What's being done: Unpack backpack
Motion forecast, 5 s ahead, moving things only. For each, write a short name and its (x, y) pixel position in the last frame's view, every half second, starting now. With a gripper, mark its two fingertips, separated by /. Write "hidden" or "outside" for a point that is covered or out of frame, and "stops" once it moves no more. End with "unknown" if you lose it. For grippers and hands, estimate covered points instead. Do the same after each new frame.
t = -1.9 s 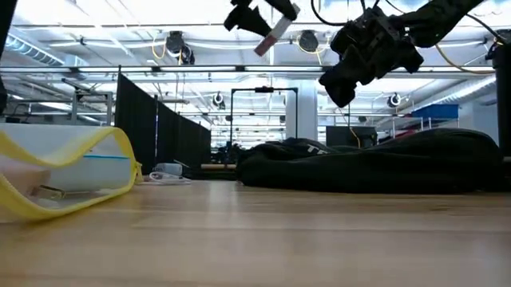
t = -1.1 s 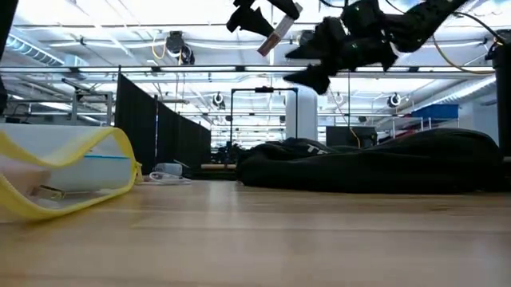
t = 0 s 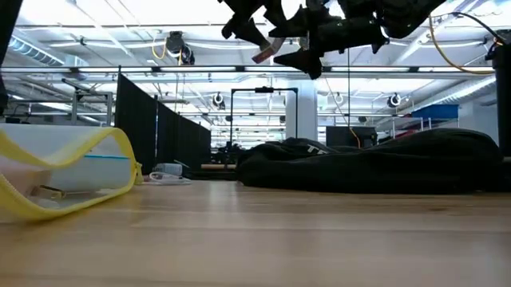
magenta GSE card box: (272, 44) (277, 40) (275, 42) (273, 46) (274, 56) (273, 78) (234, 106) (155, 134) (97, 158) (103, 168) (168, 174)
left gripper: (268, 46)/(286, 30) (272, 38)/(294, 23) (270, 40)/(291, 27) (265, 46)/(287, 34) (254, 54)/(278, 43) (211, 57)/(238, 49) (160, 44)/(187, 41) (132, 25)/(162, 21) (112, 10)/(143, 6) (111, 9)/(142, 5) (109, 8)/(141, 3)
right gripper: (268, 33)/(273, 60) (260, 42)/(265, 63) (260, 43)/(264, 60) (263, 48)/(268, 59) (268, 60)/(274, 63) (272, 83)/(281, 85) (234, 107)/(246, 114) (149, 130)/(164, 141) (87, 148)/(105, 164) (95, 153)/(117, 171) (154, 158)/(178, 176)

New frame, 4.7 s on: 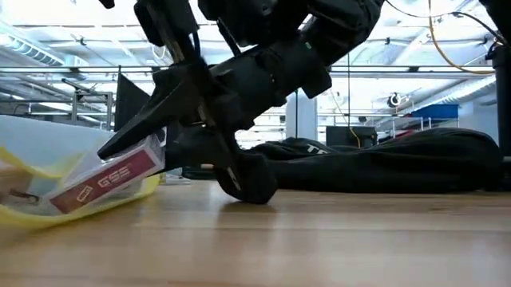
magenta GSE card box: (105, 172) (203, 175) (145, 173) (115, 161) (111, 175) (115, 195) (74, 195) (41, 196) (38, 200) (30, 202) (12, 203)
white mesh pouch with yellow zipper: (65, 171) (70, 178) (70, 178) (68, 172) (67, 171) (67, 171) (65, 168) (62, 160) (61, 157) (60, 155) (58, 151)
left gripper: (110, 8)/(142, 5) (109, 9)/(141, 2) (109, 9)/(141, 2) (111, 8)/(143, 3) (113, 11)/(144, 3) (114, 14)/(144, 2) (114, 14)/(143, 16) (114, 22)/(143, 26) (113, 19)/(142, 24) (118, 15)/(140, 20) (129, 17)/(139, 17)
right gripper: (98, 155)/(121, 174) (184, 160)/(209, 177) (133, 158)/(157, 177) (98, 141)/(121, 174) (115, 140)/(141, 183) (146, 144)/(174, 195) (101, 137)/(137, 189) (41, 129)/(85, 181) (53, 147)/(101, 197) (107, 148)/(146, 189) (159, 126)/(182, 152)

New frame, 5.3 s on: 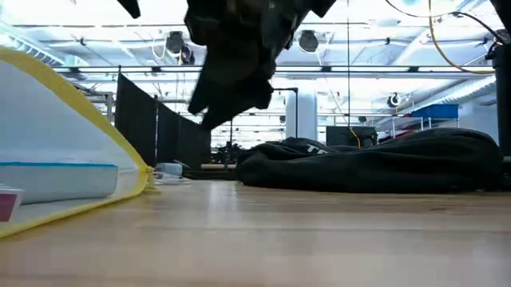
magenta GSE card box: (1, 204) (1, 205) (1, 205) (1, 205) (1, 205) (1, 206) (1, 206) (1, 206) (5, 204) (12, 199) (28, 197)
white mesh pouch with yellow zipper: (57, 149) (57, 149) (57, 149) (57, 149) (57, 150) (58, 153) (59, 152) (58, 148) (59, 143) (62, 136) (69, 138)
left gripper: (136, 18)/(139, 14) (158, 45)/(163, 43) (163, 74)/(167, 75) (149, 140)/(157, 138) (142, 175)/(157, 176) (136, 183)/(157, 179) (131, 177)/(149, 171) (128, 167)/(138, 163) (133, 158)/(141, 155) (148, 147)/(156, 143) (157, 143)/(165, 139)
right gripper: (190, 112)/(203, 130) (205, 121)/(212, 136) (212, 119)/(217, 134) (197, 99)/(206, 119) (186, 96)/(202, 121) (181, 99)/(201, 126) (175, 101)/(195, 128) (167, 104)/(188, 131) (175, 126)/(190, 142) (167, 135)/(175, 141) (169, 142)/(175, 145)

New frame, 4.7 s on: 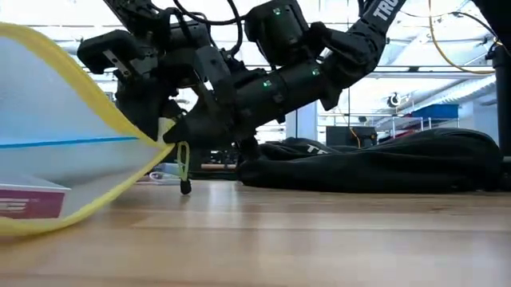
magenta GSE card box: (14, 198) (38, 197) (61, 196) (50, 195) (46, 196) (43, 197) (51, 196) hidden hidden hidden hidden
white mesh pouch with yellow zipper: (64, 134) (73, 142) (82, 149) (84, 145) (86, 147) (86, 146) (86, 150) (91, 159) (101, 168) (110, 177) (109, 176)
left gripper: (153, 143)/(161, 138) (160, 143)/(167, 139) (166, 143)/(172, 140) (153, 142)/(174, 140) (187, 171)/(194, 164) (177, 163)/(196, 165) (182, 159)/(197, 162) (192, 158)/(198, 158) (194, 157)/(201, 156) (197, 155)/(204, 153) (214, 133)/(219, 132)
right gripper: (164, 139)/(169, 141) (172, 143)/(178, 148) (181, 148)/(188, 155) (184, 151)/(190, 158) (187, 153)/(193, 160) (189, 155)/(195, 163) (194, 165)/(201, 172) (208, 172)/(216, 180) (227, 175)/(236, 184) (246, 177)/(255, 188) (279, 112)/(296, 117)

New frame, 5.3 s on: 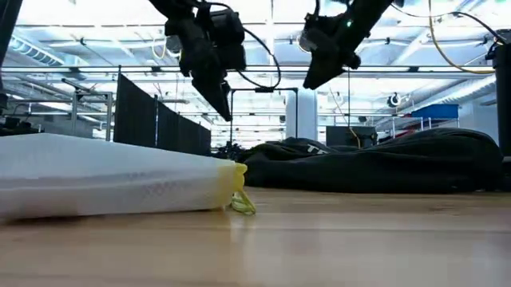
small grey charger: hidden hidden hidden hidden hidden hidden (211, 119) (238, 120) (284, 122) (320, 124) hidden
left gripper: (227, 121)/(232, 120) (177, 134)/(185, 132) (161, 143)/(180, 147) (154, 154)/(179, 160) (160, 167)/(180, 171) (165, 172)/(179, 174) (191, 142)/(201, 142) (235, 123)/(245, 121) (281, 126)/(292, 122) (307, 129)/(319, 124) (251, 135)/(263, 132)
right gripper: (304, 87)/(312, 89) (288, 119)/(295, 119) (291, 122)/(297, 123) (296, 130)/(303, 130) (309, 149)/(316, 149) (316, 161)/(322, 161) (319, 144)/(324, 144) (323, 128)/(329, 128) (328, 121)/(333, 121) (329, 118)/(335, 117) (319, 127)/(325, 126)

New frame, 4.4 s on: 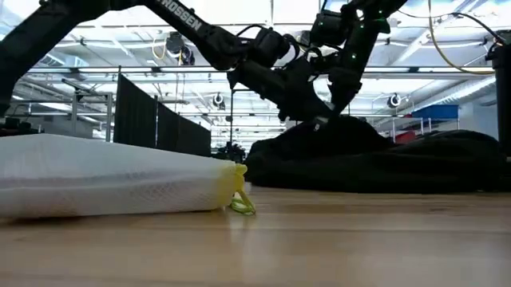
coiled white cable: hidden hidden hidden hidden hidden hidden hidden (266, 111) (320, 117) (332, 147) hidden
left gripper: (318, 128)/(331, 122) (262, 134)/(275, 130) (206, 140)/(219, 139) (171, 148)/(186, 149) (158, 164)/(177, 165) (161, 177)/(176, 178) (194, 152)/(200, 151) (264, 108)/(269, 106) (312, 118)/(318, 114) (301, 140)/(310, 135) (253, 126)/(263, 122)
right gripper: (331, 116)/(337, 116) (321, 125)/(327, 125) (311, 134)/(316, 134) (307, 137)/(313, 137) (307, 137)/(313, 137) (308, 138)/(313, 138) (309, 131)/(315, 131) (311, 117)/(317, 116) (312, 109)/(317, 109) (312, 105)/(317, 105) (312, 101)/(316, 102)

